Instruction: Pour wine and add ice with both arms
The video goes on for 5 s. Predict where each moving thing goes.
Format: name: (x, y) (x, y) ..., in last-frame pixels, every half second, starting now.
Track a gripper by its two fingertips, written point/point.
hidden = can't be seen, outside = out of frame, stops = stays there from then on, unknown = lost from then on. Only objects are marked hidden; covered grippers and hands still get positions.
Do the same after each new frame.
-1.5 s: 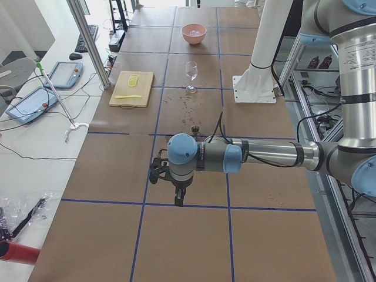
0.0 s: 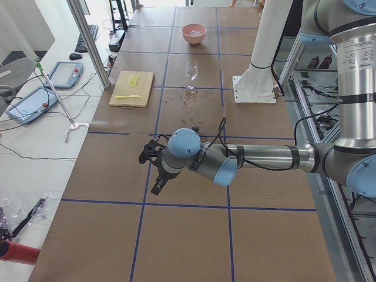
robot's left gripper: (157, 190)/(168, 171) (142, 170)/(158, 156) (137, 153)/(154, 141) (144, 130)/(157, 118) (160, 124)/(170, 112) (177, 127)/(184, 115) (187, 132)/(193, 120) (191, 136)/(196, 124) (192, 139)/(197, 127) (192, 142)/(196, 130) (192, 140)/(194, 134)

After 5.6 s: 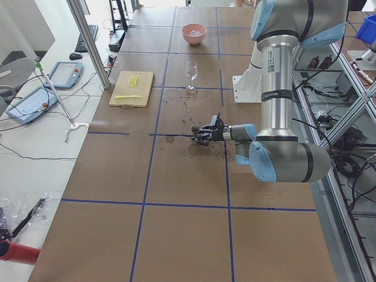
steel jigger: (195, 135) (195, 135) (195, 135) (195, 133) (195, 130) (195, 127) (196, 114) (196, 102) (194, 97) (192, 92) (191, 88)
robot's left gripper: (192, 139)/(194, 133) (192, 139)/(194, 133) (192, 139)/(194, 133) (192, 138)/(194, 133) (192, 136)/(193, 133) (193, 131)/(194, 128) (193, 116)/(195, 113) (193, 105)/(195, 103) (191, 99)/(192, 97) (189, 91)/(191, 90) (188, 92)/(189, 90)

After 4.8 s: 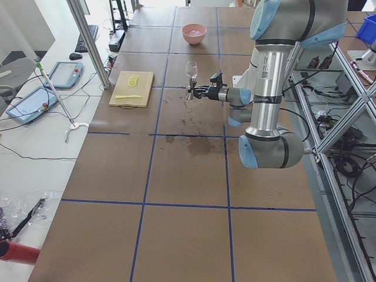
steel jigger: (192, 89) (190, 88) (189, 81) (188, 74) (187, 69) (187, 68) (186, 68) (186, 67) (185, 66) (184, 63) (184, 62)
robot's left gripper: (188, 91)/(190, 89) (187, 91)/(189, 89) (186, 82)/(187, 82) (184, 74)/(185, 75) (184, 70)/(186, 71) (184, 70)/(186, 71) (184, 70)/(186, 71) (183, 68)/(184, 70) (182, 66)/(183, 68) (181, 64)/(181, 67) (181, 61)/(182, 64)

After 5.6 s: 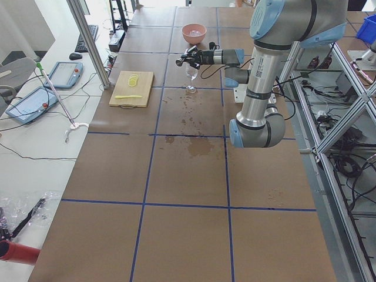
steel jigger: (184, 60) (184, 62) (185, 77) (187, 94) (190, 108) (195, 118) (197, 124) (196, 128) (195, 131) stops
robot's left gripper: (181, 57)/(182, 61) (181, 59)/(181, 62) (182, 75)/(182, 77) (184, 95)/(185, 97) (186, 110)/(188, 112) (192, 120)/(194, 119) (193, 128)/(196, 127) (193, 133)/(196, 130) stops

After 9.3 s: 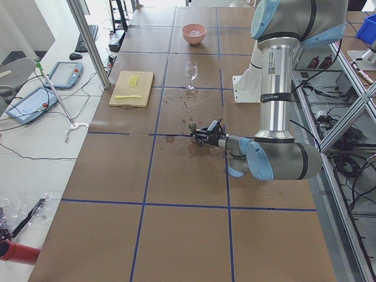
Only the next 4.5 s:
robot's left gripper: (191, 134)/(193, 131) (191, 135)/(193, 132) (191, 136)/(194, 132) (189, 138)/(196, 129) (189, 136)/(197, 125) (189, 131)/(197, 120) (187, 124)/(196, 114) (167, 121)/(178, 113) (136, 125)/(149, 119) (112, 145)/(128, 137)

